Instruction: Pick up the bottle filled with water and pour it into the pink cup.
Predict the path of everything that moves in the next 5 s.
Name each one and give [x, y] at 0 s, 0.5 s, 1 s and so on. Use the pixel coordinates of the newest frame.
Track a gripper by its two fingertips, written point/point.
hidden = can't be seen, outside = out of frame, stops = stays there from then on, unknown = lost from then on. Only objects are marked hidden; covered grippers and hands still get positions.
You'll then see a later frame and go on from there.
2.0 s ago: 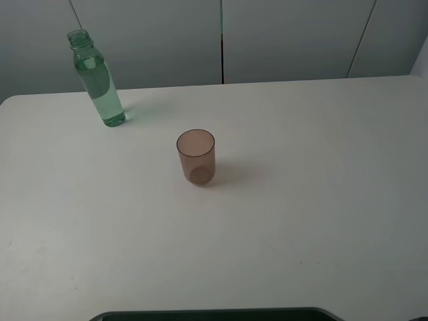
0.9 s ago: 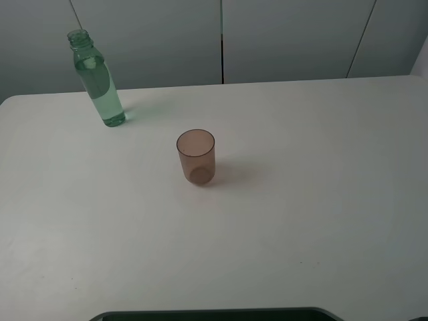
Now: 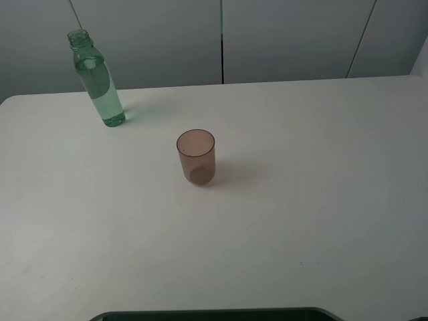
green transparent water bottle: [97, 79] [97, 79] [97, 79] [97, 79] [97, 79] [98, 78] [99, 78] [103, 76] [106, 76] [110, 76] [119, 67]
black robot gripper: outside outside [21, 69]/[12, 59] [51, 89]/[39, 83] [73, 88]/[53, 84] [99, 83]/[76, 77] [115, 76]/[90, 69] [122, 74]/[97, 68] [127, 75]/[102, 68] [132, 74]/[107, 67] [142, 69]/[120, 60]

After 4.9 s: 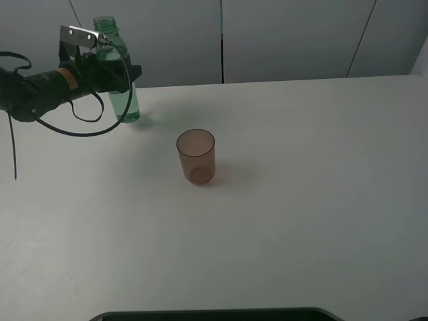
green transparent water bottle: [118, 70] [125, 54] [146, 79] [161, 86] [164, 81] [166, 77] [167, 74] [166, 72] stops
black robot gripper: [141, 70]/[118, 62] [150, 62]/[131, 51] [168, 97]/[152, 71] [181, 107]/[166, 70] [181, 103]/[171, 62] [182, 99]/[182, 59] [180, 98]/[184, 59] [177, 94]/[182, 57] [175, 94]/[182, 57] [175, 93]/[182, 54] [174, 91]/[182, 51]

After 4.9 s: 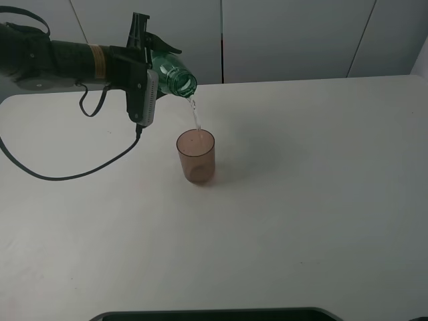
green transparent water bottle: [165, 69] [165, 69] [165, 67] [165, 66] [165, 66] [165, 66] [165, 66] [165, 64] [166, 61] [164, 39] [136, 5]
black robot gripper: [174, 91]/[182, 51] [173, 90]/[182, 51] [172, 89]/[181, 50] [172, 88]/[181, 49] [172, 88]/[181, 49] [172, 88]/[181, 49] [172, 87]/[181, 48] [172, 86]/[182, 46] [174, 83]/[182, 42] [178, 60]/[176, 23] [181, 28]/[165, 0]

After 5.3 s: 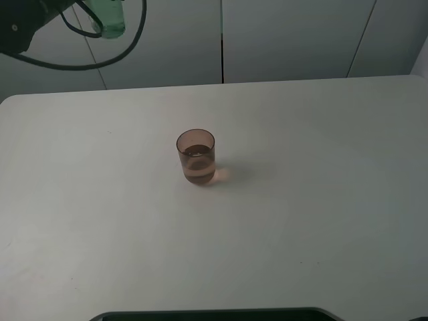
green transparent water bottle: [100, 1] [107, 16] [95, 39] [85, 61] [78, 67] [92, 69] [110, 73] [118, 77] stops
black robot gripper: outside [133, 20]/[100, 11] [125, 50]/[84, 43] [117, 72]/[73, 65] [109, 80]/[66, 71] [120, 82]/[80, 72] [134, 86]/[97, 74] [139, 83]/[101, 72] [139, 62]/[95, 54] [129, 25]/[88, 21] outside

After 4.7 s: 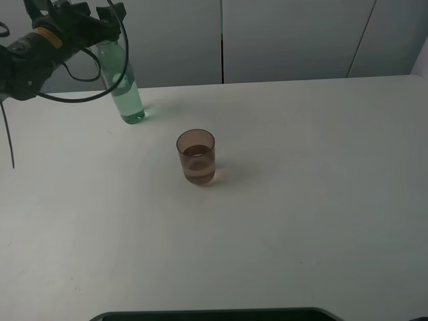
black robot gripper: [124, 9]/[85, 7] outside [6, 15]/[1, 3] outside outside outside outside outside outside outside outside

